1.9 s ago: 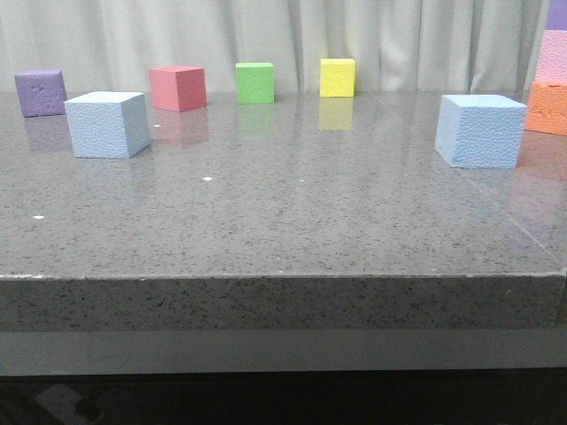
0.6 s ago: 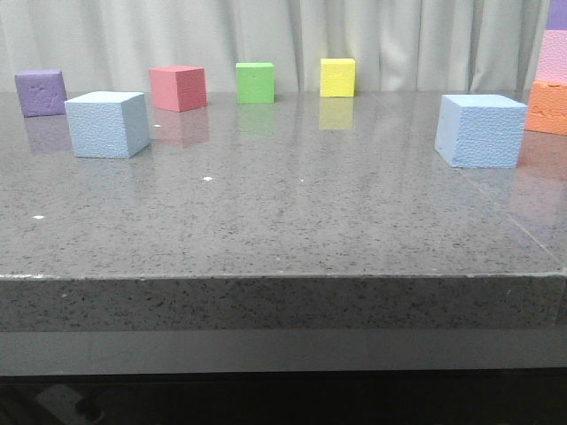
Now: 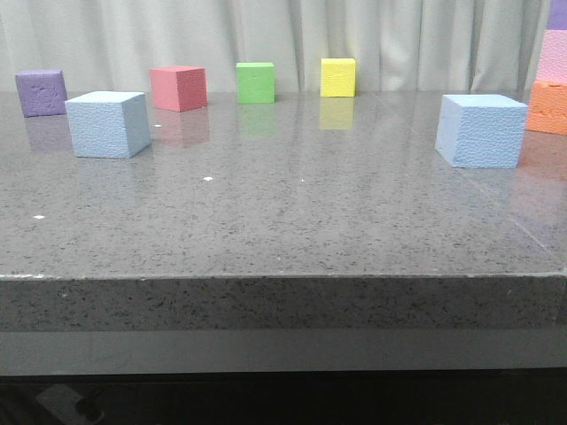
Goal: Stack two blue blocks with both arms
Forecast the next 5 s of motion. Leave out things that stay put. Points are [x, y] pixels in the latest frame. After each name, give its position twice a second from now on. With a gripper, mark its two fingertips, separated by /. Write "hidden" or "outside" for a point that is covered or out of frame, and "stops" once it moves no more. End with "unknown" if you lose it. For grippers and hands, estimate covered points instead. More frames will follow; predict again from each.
light blue foam block: [480, 130] [480, 130] [480, 130] [480, 130] [480, 130] [480, 130] [480, 130] [480, 130] [470, 107] [424, 109] [369, 121]
robot's right gripper: outside outside outside outside outside outside/[563, 6] [451, 44]/[518, 45] [437, 116]/[499, 116] [438, 113]/[486, 115] [331, 80]/[381, 84] [277, 118]/[336, 124]

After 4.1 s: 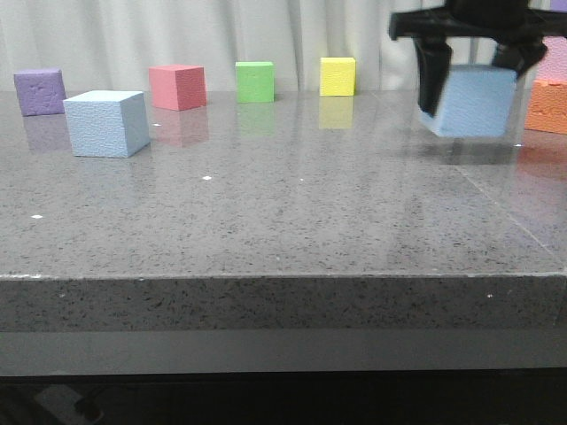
light blue foam block: [467, 100] [412, 112] [357, 124] [314, 133] stops
light blue foam block: [108, 124] [108, 124] [108, 124] [108, 124] [108, 124] [108, 124] [108, 124] [108, 124] [108, 124] [108, 124] [135, 90]
robot's left gripper: outside outside outside outside outside outside outside outside outside [47, 44]/[101, 47] [77, 102]/[128, 103]
robot's right gripper: [428, 98]/[477, 100] [308, 94]/[357, 98] [272, 112]/[334, 120] outside outside outside outside outside stops

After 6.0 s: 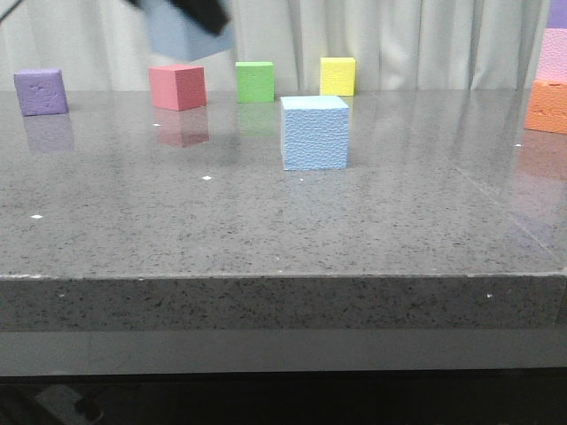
light blue foam block: [187, 23] [306, 31] [321, 54] [319, 62] [315, 64] [316, 70] stops
robot's left gripper: [172, 22]/[204, 27] [314, 13]/[328, 30] [314, 52]/[324, 74] [309, 57]/[317, 78] [305, 57]/[313, 79] [298, 35]/[309, 61] outside outside outside outside outside

